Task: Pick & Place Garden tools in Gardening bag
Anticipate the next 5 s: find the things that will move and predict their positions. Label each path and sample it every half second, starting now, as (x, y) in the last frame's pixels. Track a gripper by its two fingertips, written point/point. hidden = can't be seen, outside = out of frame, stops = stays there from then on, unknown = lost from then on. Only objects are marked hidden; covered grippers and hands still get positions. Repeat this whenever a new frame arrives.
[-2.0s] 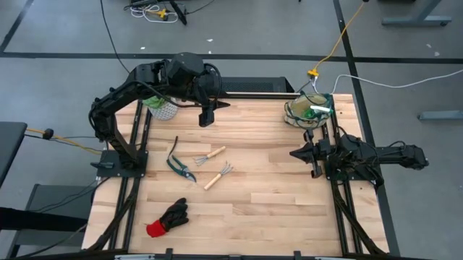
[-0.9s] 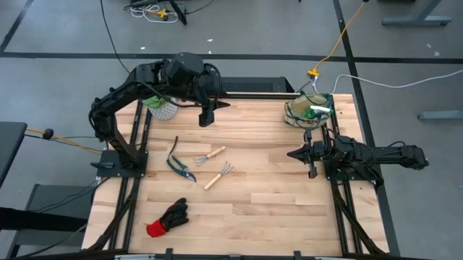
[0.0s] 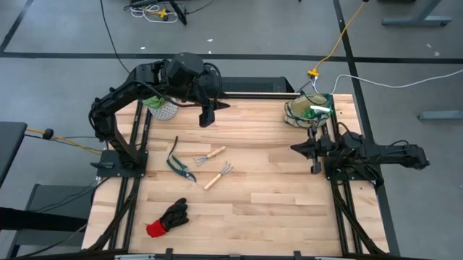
robot's left gripper: (229, 98)/(229, 106) (224, 106)/(225, 114) (225, 118)/(226, 125) (226, 124)/(227, 130) (214, 132)/(215, 138) (214, 134)/(214, 141) (212, 133)/(213, 139) (210, 136)/(213, 148) (209, 145)/(214, 157) (208, 146)/(214, 157) (207, 149)/(213, 160)
robot's right gripper: (291, 147)/(291, 147) (293, 138)/(293, 138) (294, 131)/(294, 131) (289, 133)/(289, 133) (284, 131)/(284, 128) (278, 129)/(278, 123) (277, 126)/(279, 116) (277, 129)/(279, 119) stops

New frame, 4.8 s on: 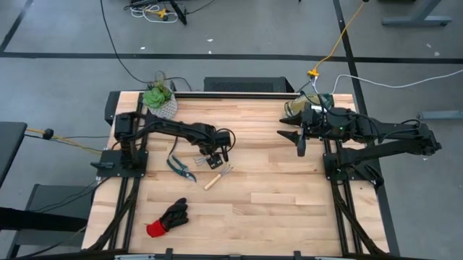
wooden-handled hand rake: (210, 155) (210, 155) (210, 155) (210, 155) (210, 155) (211, 152) (218, 144) (233, 135) (246, 130) (250, 127) (251, 126)
robot's left gripper: (207, 148)/(213, 159) (208, 150)/(213, 159) (209, 152)/(212, 158) (209, 153)/(211, 157) (209, 154)/(211, 158) (210, 151)/(211, 154) (217, 144)/(219, 146) (235, 137)/(236, 139) (249, 128)/(249, 131) (254, 124)/(254, 128) (254, 125)/(254, 128)
robot's right gripper: (277, 132)/(280, 121) (277, 132)/(280, 122) (277, 132)/(280, 122) (277, 132)/(280, 122) (277, 132)/(280, 122) (277, 132)/(280, 122) (277, 131)/(279, 121) (277, 129)/(279, 119) (277, 126)/(279, 116) (269, 122)/(271, 114) (258, 120)/(260, 111)

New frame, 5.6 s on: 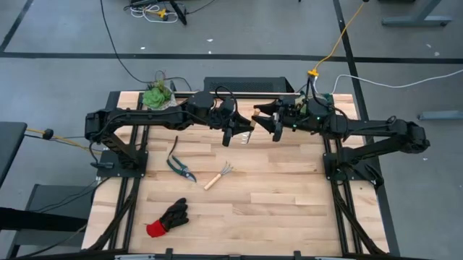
wooden-handled hand rake: (251, 126) (251, 126) (251, 126) (251, 127) (251, 127) (251, 127) (251, 128) (255, 128) (266, 123) (277, 117) (287, 111)
robot's left gripper: (254, 125)/(254, 128) (254, 125)/(254, 128) (254, 125)/(254, 128) (254, 126)/(253, 129) (254, 126)/(253, 129) (254, 126)/(253, 129) (254, 126)/(253, 130) (254, 125)/(253, 132) (245, 114)/(244, 123) (242, 111)/(242, 120) (242, 110)/(242, 119)
robot's right gripper: (252, 117)/(254, 107) (250, 118)/(252, 109) (251, 116)/(252, 110) (251, 115)/(252, 111) (251, 116)/(251, 113) (251, 115)/(251, 113) (251, 117)/(251, 114) (251, 119)/(251, 117) (259, 116)/(259, 113) (276, 108)/(277, 105) (287, 101)/(288, 99)

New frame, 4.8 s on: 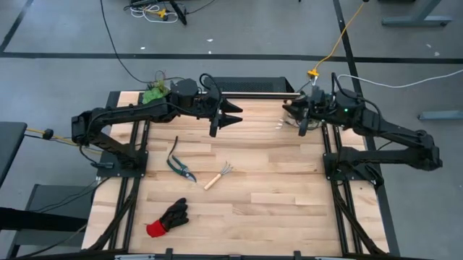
wooden-handled hand rake: (284, 114) (292, 107) (301, 100) (304, 99) (301, 100) (300, 100) (300, 100) (300, 101) (301, 103) (304, 108) (306, 112)
robot's right gripper: (283, 105)/(284, 103) (290, 98)/(292, 95) (302, 87)/(305, 85) (302, 84)/(305, 82) (298, 85)/(301, 83) (299, 84)/(302, 82) (298, 82)/(301, 81) (298, 83)/(300, 81) (297, 84)/(301, 82) (297, 86)/(302, 83) (286, 87)/(291, 83)

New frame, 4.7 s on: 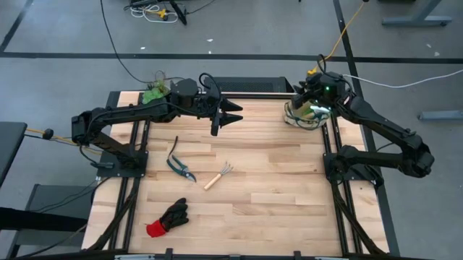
robot's left gripper: (242, 109)/(243, 118) (242, 113)/(242, 122) (240, 125)/(240, 133) (239, 122)/(241, 130) (239, 124)/(241, 132) (237, 126)/(238, 135) (233, 135)/(234, 143) (235, 146)/(235, 154) (223, 154)/(224, 162) (215, 169)/(217, 178) (212, 176)/(215, 184)
robot's right gripper: (293, 87)/(298, 83) (283, 90)/(288, 86) (278, 101)/(281, 96) (276, 123)/(276, 118) (276, 132)/(275, 128) (276, 128)/(277, 123) (275, 129)/(276, 124) (273, 134)/(275, 126) stops

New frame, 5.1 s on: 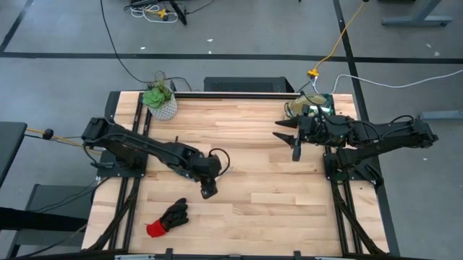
wooden-handled hand rake: (218, 176) (218, 176) (218, 176) (219, 177) (221, 178) (221, 178) (226, 177) (246, 163) (262, 134) (266, 119) (267, 113)
robot's left gripper: (212, 177)/(215, 185) (210, 179)/(214, 187) (209, 181)/(213, 188) (209, 182)/(212, 190) (210, 184)/(211, 188) (210, 185)/(211, 188) (212, 184)/(213, 188) (232, 169)/(233, 173) (249, 141)/(250, 144) (252, 126)/(254, 128) (255, 126)/(256, 129)
robot's right gripper: (273, 133)/(276, 123) (273, 133)/(276, 124) (274, 134)/(276, 124) (274, 134)/(276, 124) (274, 134)/(276, 124) (274, 134)/(276, 124) (274, 131)/(276, 121) (286, 120)/(289, 110) (291, 119)/(293, 108) (288, 120)/(291, 109) (277, 119)/(279, 109)

